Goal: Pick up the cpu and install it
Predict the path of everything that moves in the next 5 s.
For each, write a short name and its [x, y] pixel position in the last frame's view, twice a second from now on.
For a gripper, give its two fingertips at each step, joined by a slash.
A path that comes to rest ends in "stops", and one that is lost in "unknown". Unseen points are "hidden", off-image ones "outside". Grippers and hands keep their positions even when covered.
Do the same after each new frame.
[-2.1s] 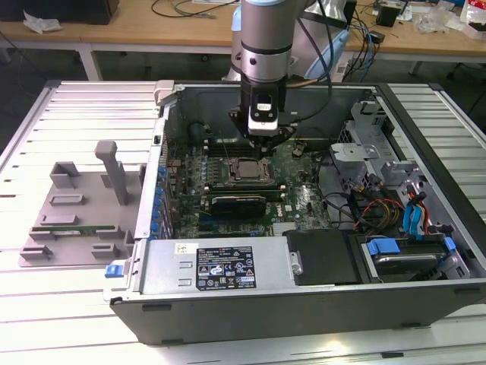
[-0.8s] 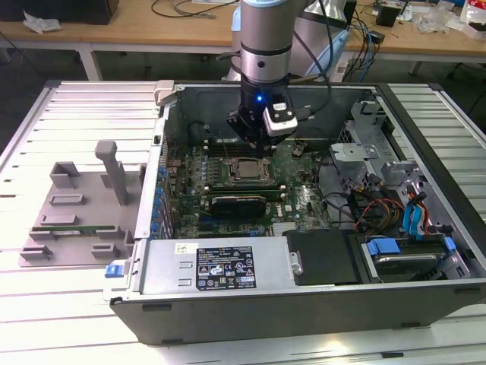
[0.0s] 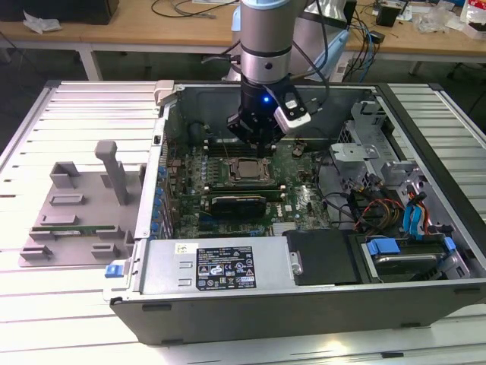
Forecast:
gripper: [260, 156]/[260, 156] [259, 158]/[258, 158] [255, 160]/[255, 160] [252, 162]/[251, 162] [247, 163]/[247, 163] [242, 163]/[242, 163] [239, 165]/[239, 165] [238, 166]/[238, 166] [237, 168]/[237, 168] stops

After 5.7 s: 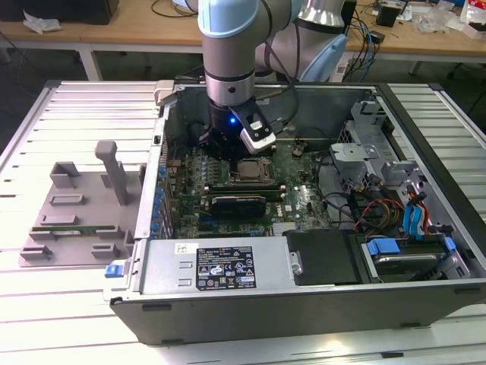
gripper: [235, 171]/[234, 171] [234, 172]/[234, 172] [234, 172]/[234, 172] [234, 172]/[234, 172] [235, 170]/[234, 170] [235, 167]/[234, 167] [237, 167]/[236, 167] [248, 166]/[248, 166] [250, 167]/[249, 167] [250, 166]/[250, 166] [250, 162]/[250, 162]

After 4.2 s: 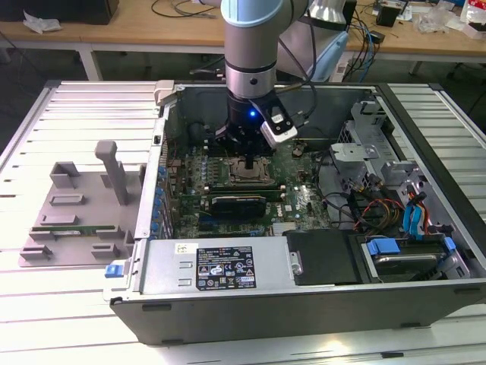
gripper: [250, 168]/[249, 168] [250, 164]/[250, 164] [250, 162]/[250, 162] [250, 162]/[250, 162] [250, 162]/[250, 162] [250, 160]/[250, 160] [251, 155]/[251, 155] [250, 155]/[250, 155] [244, 155]/[244, 155] [236, 155]/[236, 155] [236, 155]/[235, 155]

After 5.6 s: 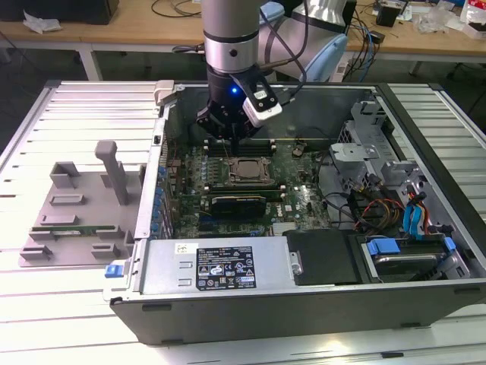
thin metal CPU socket lever: [226, 151] [226, 151] [226, 151] [226, 151] [226, 151] [226, 151] [227, 150] [229, 150] [230, 149] [240, 150] [244, 151]
gripper: [236, 153]/[235, 153] [234, 153]/[234, 153] [227, 153]/[227, 153] [219, 154]/[218, 154] [216, 149]/[216, 149] [215, 142]/[215, 142] [215, 138]/[215, 138] [216, 138]/[216, 138] [225, 138]/[225, 138] [234, 138]/[234, 138] [235, 140]/[234, 140]

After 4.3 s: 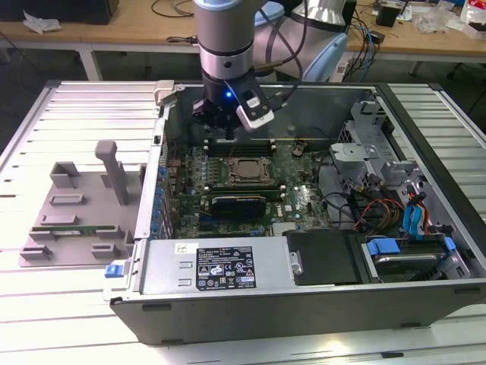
thin metal CPU socket lever: [232, 149] [244, 151] stops
gripper: [230, 138]/[230, 138] [235, 138]/[234, 138] [235, 141]/[235, 141] [237, 143]/[237, 143] [241, 145]/[241, 145] [243, 148]/[243, 148] [245, 150]/[245, 150] [245, 150]/[245, 150] [246, 149]/[246, 149] [249, 151]/[249, 151] [250, 152]/[250, 152]

